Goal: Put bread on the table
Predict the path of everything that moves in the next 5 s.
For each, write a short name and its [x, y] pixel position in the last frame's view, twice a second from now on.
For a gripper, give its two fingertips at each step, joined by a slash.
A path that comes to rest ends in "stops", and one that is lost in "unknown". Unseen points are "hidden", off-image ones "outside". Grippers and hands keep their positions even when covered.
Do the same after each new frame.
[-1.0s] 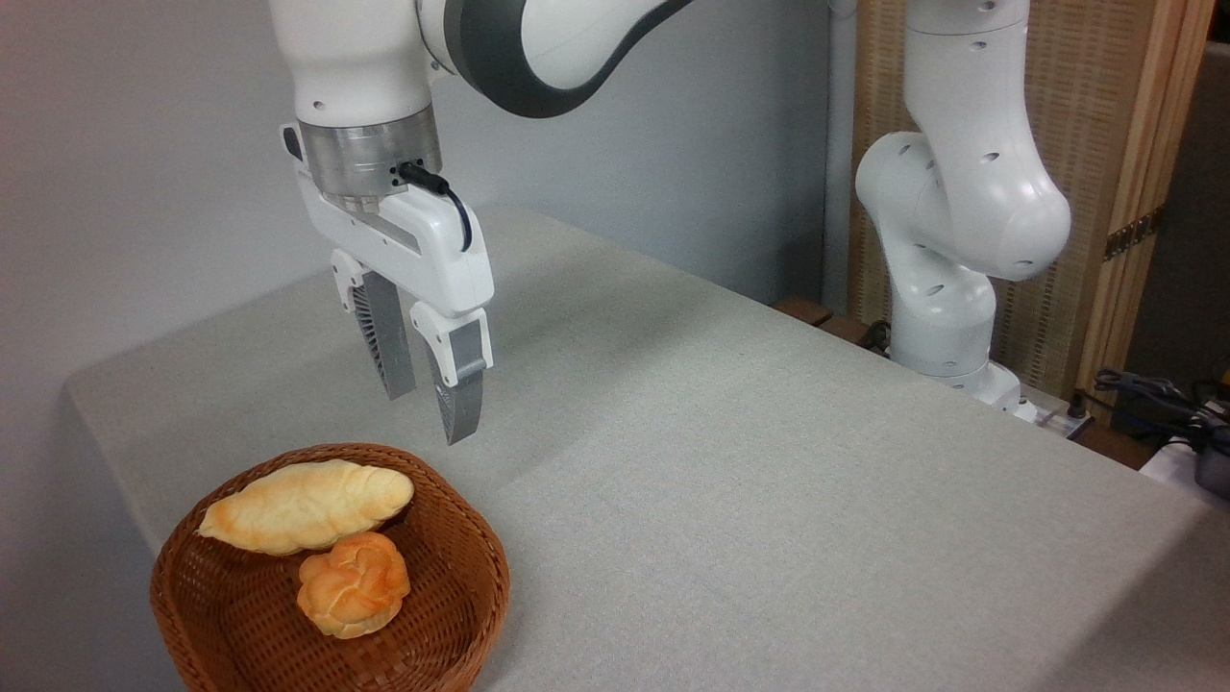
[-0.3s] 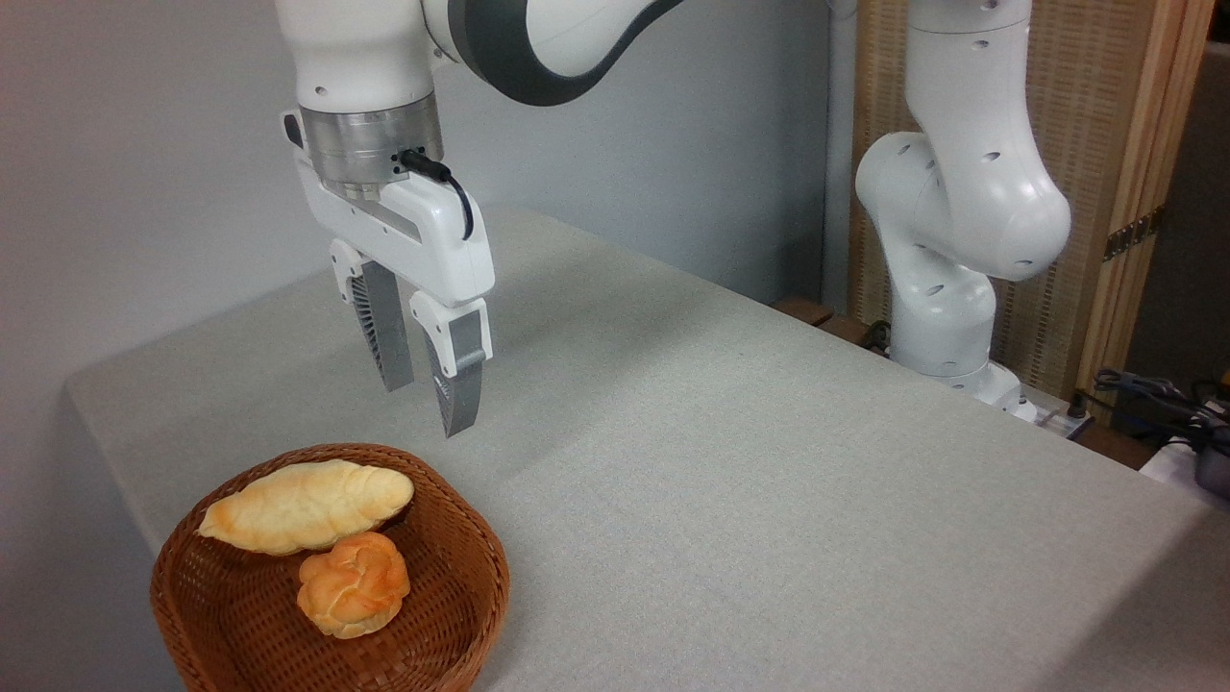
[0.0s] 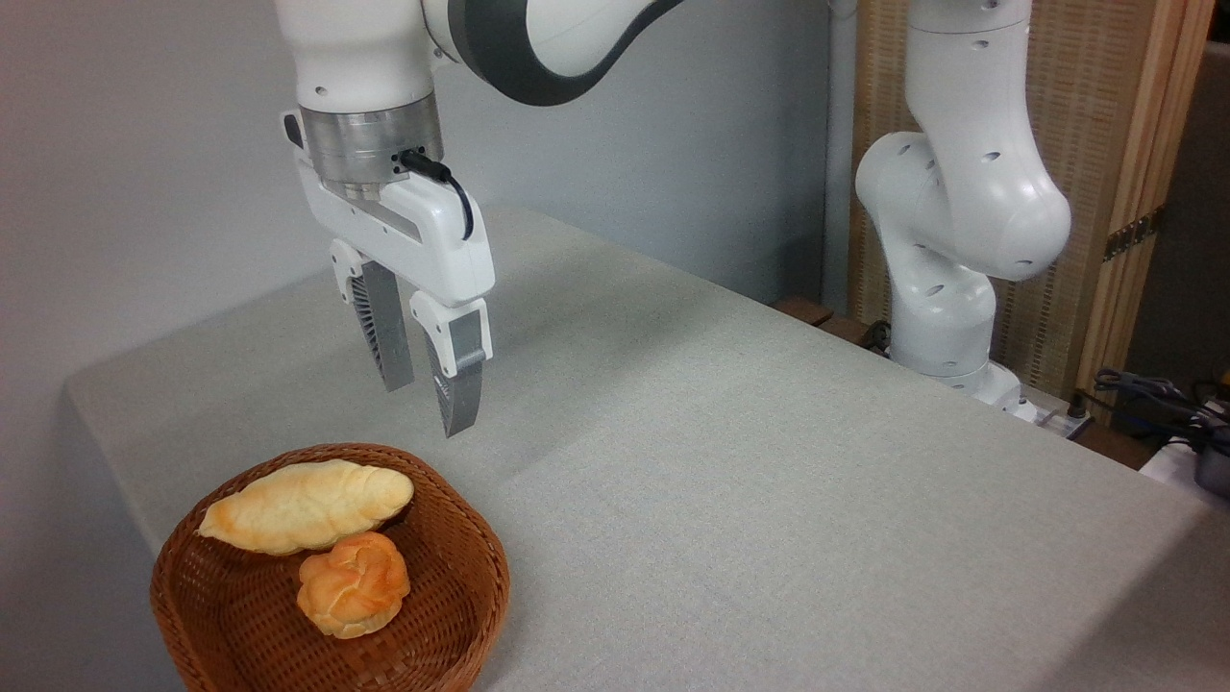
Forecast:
round orange bread roll: [354, 584] [354, 584] [354, 584] [354, 584] [353, 585] [352, 578] [363, 537] [374, 495] [454, 441] [515, 433] [523, 434]
robot gripper: [398, 386]/[459, 432] [398, 384]/[459, 429] [375, 402]/[434, 450] [338, 496]/[394, 550] [335, 554]/[391, 610] [339, 557]/[393, 610] [354, 515]/[397, 556] [369, 474]/[402, 502] [445, 423]/[476, 445] [506, 419]/[537, 440] [506, 413]/[547, 445]

